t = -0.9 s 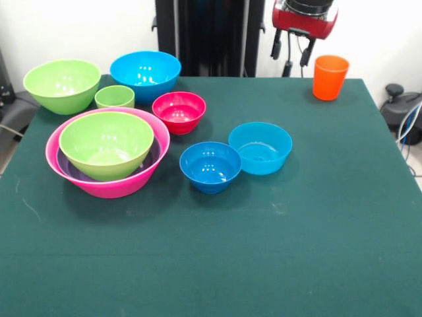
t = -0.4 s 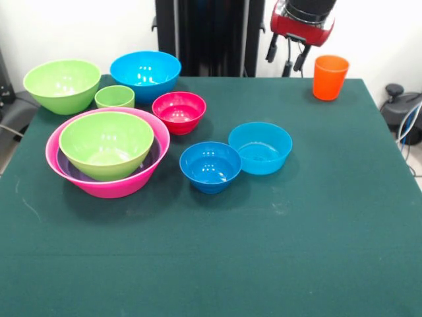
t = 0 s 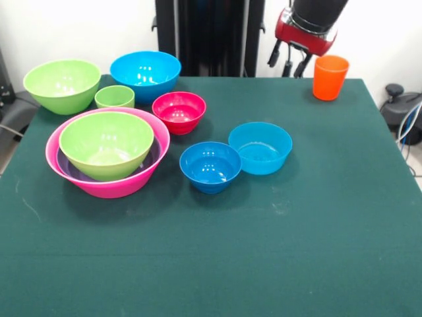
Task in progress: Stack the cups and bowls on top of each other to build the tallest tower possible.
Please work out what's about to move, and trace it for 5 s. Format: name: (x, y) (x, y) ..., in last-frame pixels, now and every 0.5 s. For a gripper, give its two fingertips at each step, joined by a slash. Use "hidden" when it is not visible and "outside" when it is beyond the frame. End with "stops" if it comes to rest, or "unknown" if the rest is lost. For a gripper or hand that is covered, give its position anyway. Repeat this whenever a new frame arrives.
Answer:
gripper: (296, 77)/(277, 69) (302, 86)/(284, 75) (304, 96)/(287, 84) (292, 110)/(276, 98) (279, 124)/(264, 112) (279, 130)/(264, 119) (279, 130)/(265, 119) (282, 130)/(267, 119) (305, 128)/(288, 118) (321, 124)/(303, 114) (318, 126)/(299, 116)

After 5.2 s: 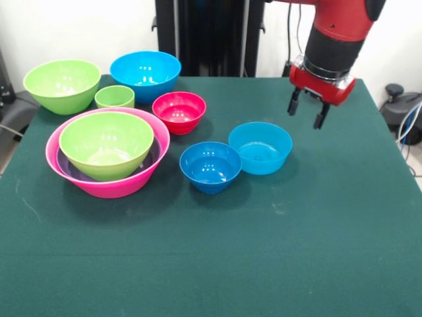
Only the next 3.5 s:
translucent light blue bowl: (260, 148) (260, 148) (260, 148) (260, 148) (264, 149) (273, 149) (284, 149) (293, 149)
gripper: (315, 128)/(296, 117) (298, 131)/(279, 120) (283, 133)/(265, 122) (281, 136)/(263, 125) (287, 144)/(269, 133) (295, 150)/(277, 140) (301, 156)/(283, 147) (318, 152)/(299, 143)

